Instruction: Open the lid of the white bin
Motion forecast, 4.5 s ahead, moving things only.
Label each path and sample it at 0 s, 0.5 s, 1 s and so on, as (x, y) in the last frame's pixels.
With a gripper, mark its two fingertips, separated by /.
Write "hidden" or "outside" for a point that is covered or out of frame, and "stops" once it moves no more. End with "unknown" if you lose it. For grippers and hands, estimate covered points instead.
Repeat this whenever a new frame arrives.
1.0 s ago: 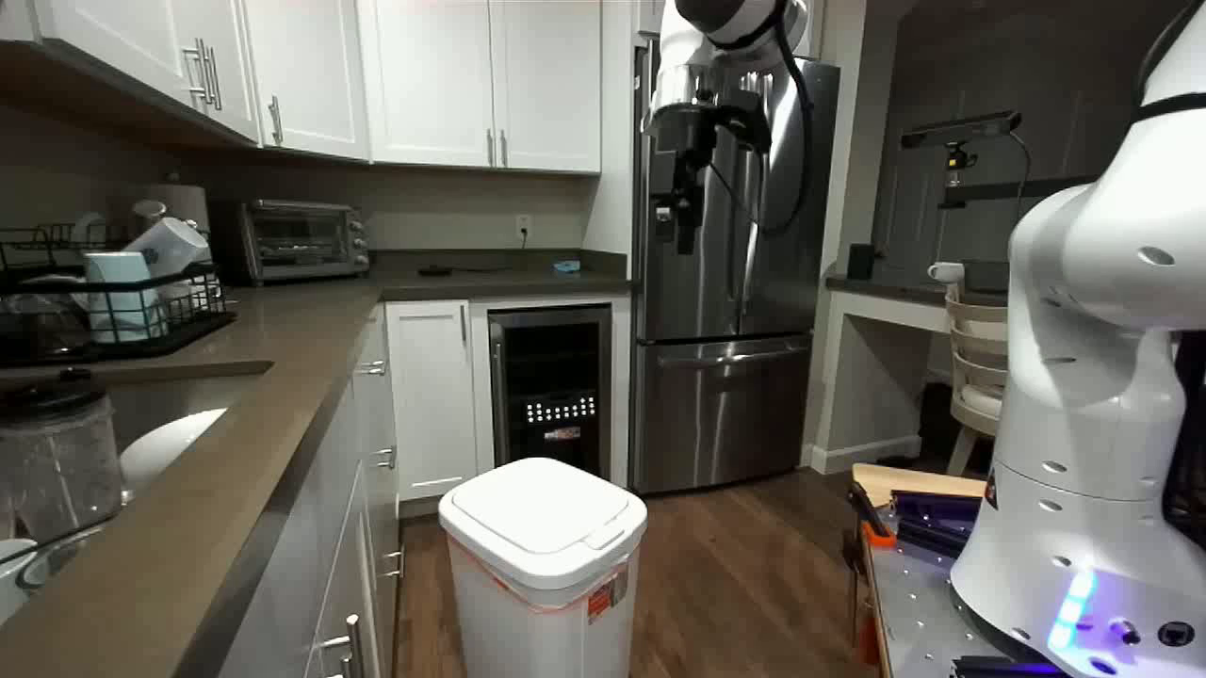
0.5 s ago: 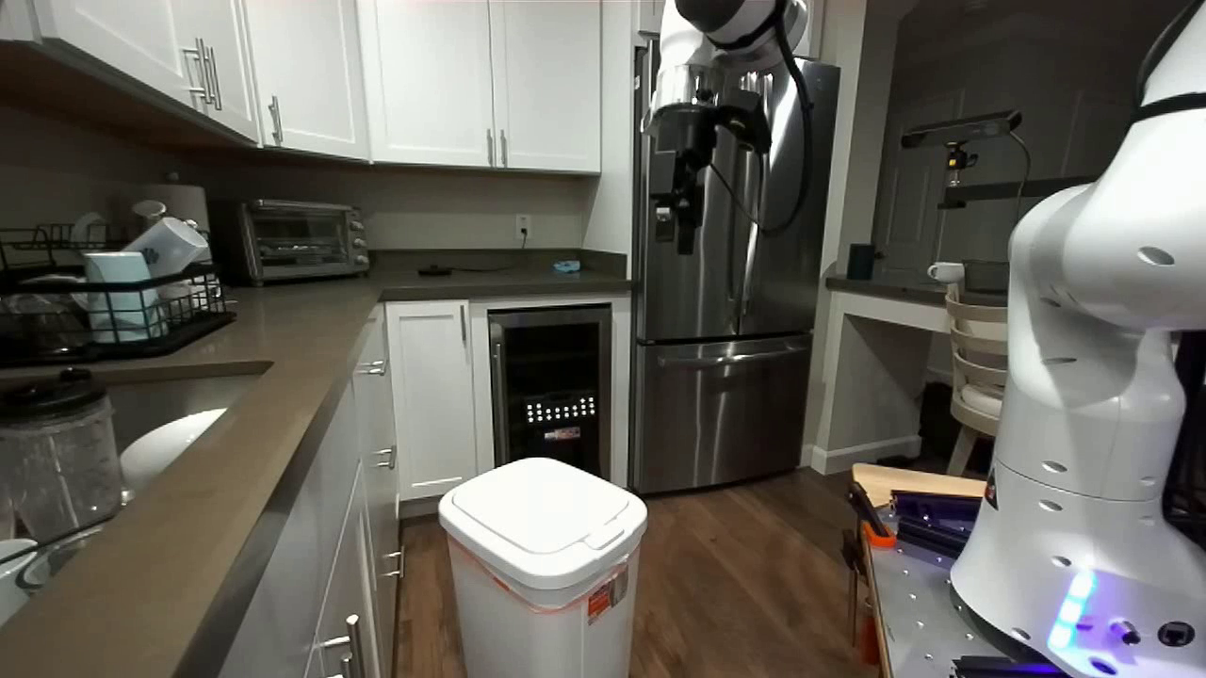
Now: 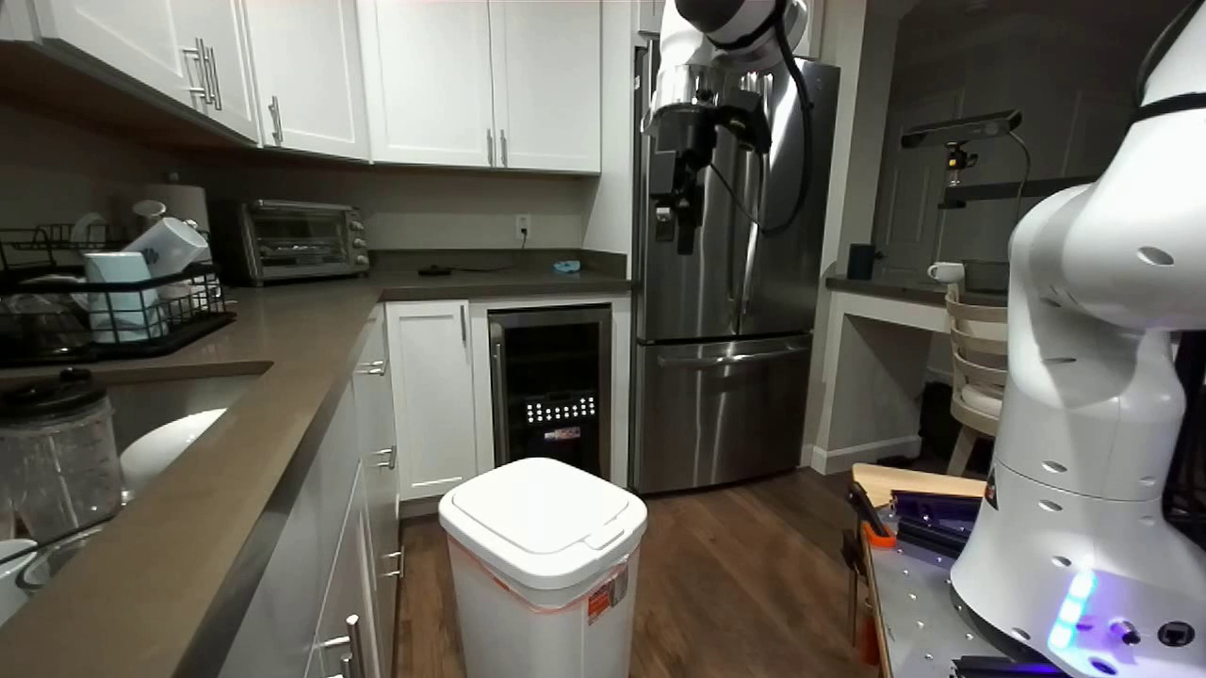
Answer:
white bin lid: (539, 503) (539, 503) (539, 503) (539, 503) (539, 503) (539, 500) (529, 485) (504, 456) (496, 442) (496, 441)
gripper: (686, 254)/(665, 243) (696, 342)/(678, 344) (670, 424)/(653, 447) (666, 493)/(646, 522) (630, 537)/(611, 569) (603, 546)/(589, 579) (607, 547)/(593, 580) (585, 506)/(567, 536) (596, 429)/(571, 455) (615, 372)/(591, 393)

